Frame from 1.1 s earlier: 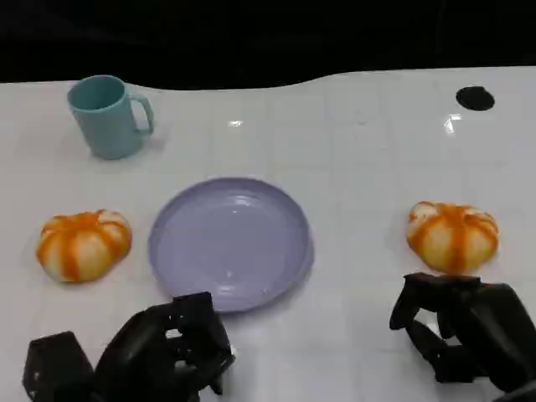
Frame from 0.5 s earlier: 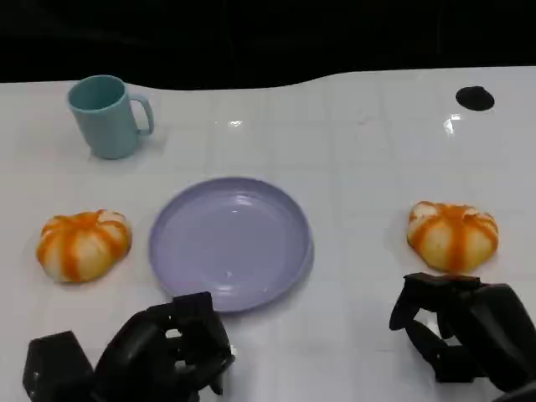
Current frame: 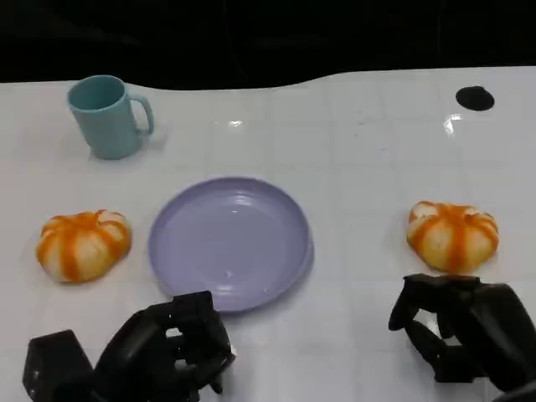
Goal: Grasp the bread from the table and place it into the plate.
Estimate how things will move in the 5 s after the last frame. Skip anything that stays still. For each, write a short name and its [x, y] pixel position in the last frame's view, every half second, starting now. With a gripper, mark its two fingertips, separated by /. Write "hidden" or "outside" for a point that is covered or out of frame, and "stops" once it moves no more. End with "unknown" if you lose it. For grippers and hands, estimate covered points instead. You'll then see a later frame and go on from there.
orange-striped bread roll: [452, 237] [452, 237] [452, 237] [452, 237] [452, 237] [452, 237] [452, 237] [455, 237] [420, 222] [349, 219] [288, 215]
right gripper: [407, 324]/[392, 328] [414, 312]/[399, 290] [423, 298]/[408, 245] [433, 285]/[417, 206] [446, 279]/[426, 191] [435, 277]/[414, 198] [437, 270]/[420, 210] [433, 271]/[418, 227] [401, 262]/[387, 219] [332, 260]/[317, 221] [273, 255]/[257, 219]

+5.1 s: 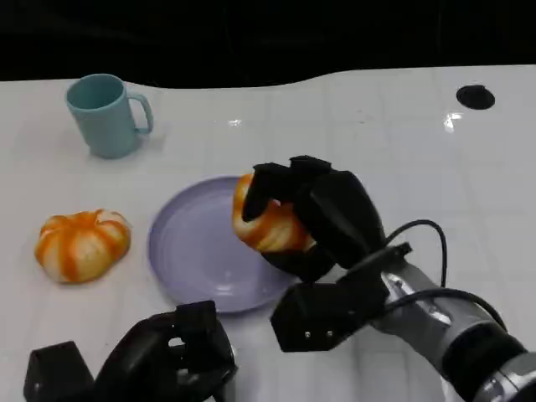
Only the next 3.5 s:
orange-striped bread roll: [276, 214] [246, 222] [213, 257] stops
right gripper: [262, 254]/[246, 219] [242, 264]/[210, 207] [236, 263]/[209, 191] [277, 269]/[252, 195] [325, 278]/[303, 220] [384, 290]/[367, 277] [404, 326]/[387, 325] [408, 329]/[392, 328]

